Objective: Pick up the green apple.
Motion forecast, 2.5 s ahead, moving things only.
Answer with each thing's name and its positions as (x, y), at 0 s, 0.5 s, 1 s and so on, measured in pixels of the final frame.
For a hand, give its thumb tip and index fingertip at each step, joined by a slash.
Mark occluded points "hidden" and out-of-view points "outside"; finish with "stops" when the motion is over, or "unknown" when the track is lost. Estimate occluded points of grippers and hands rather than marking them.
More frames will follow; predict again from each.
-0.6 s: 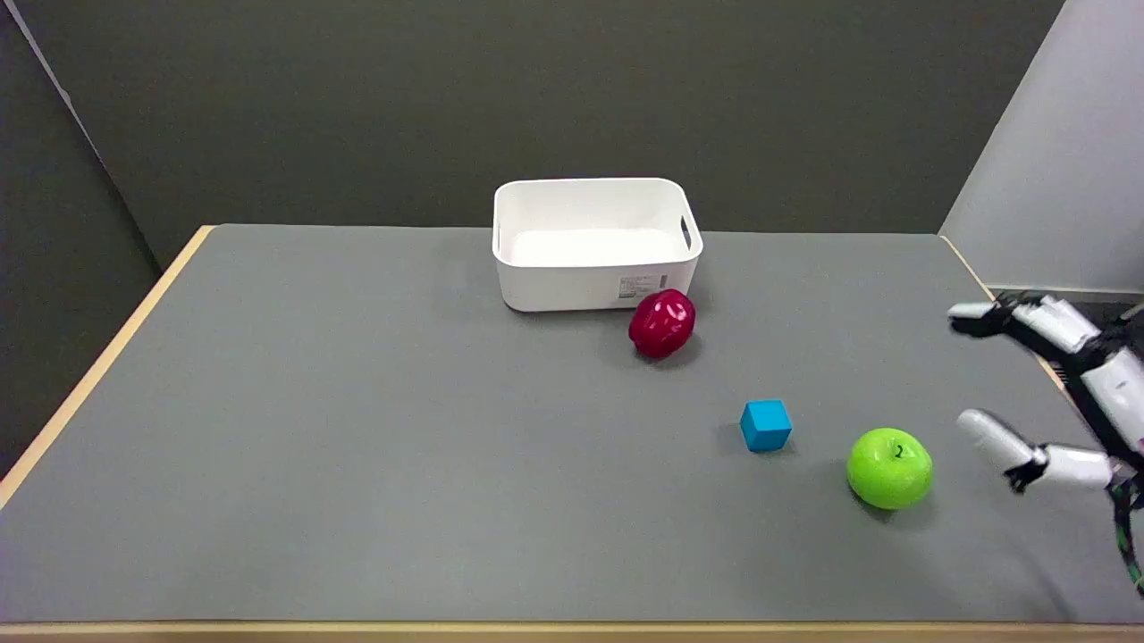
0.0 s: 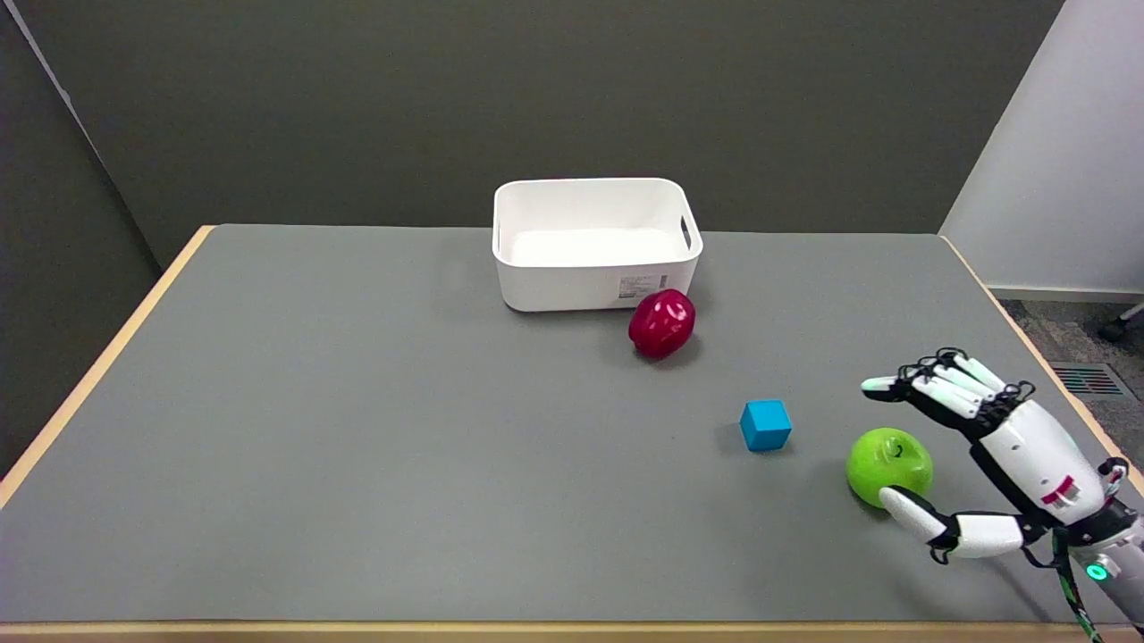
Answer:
white robot hand: (883, 493)/(863, 388) (857, 483)/(841, 385) (853, 483)/(839, 392) (857, 496)/(844, 411) (857, 502)/(846, 430) (840, 507)/(854, 441)

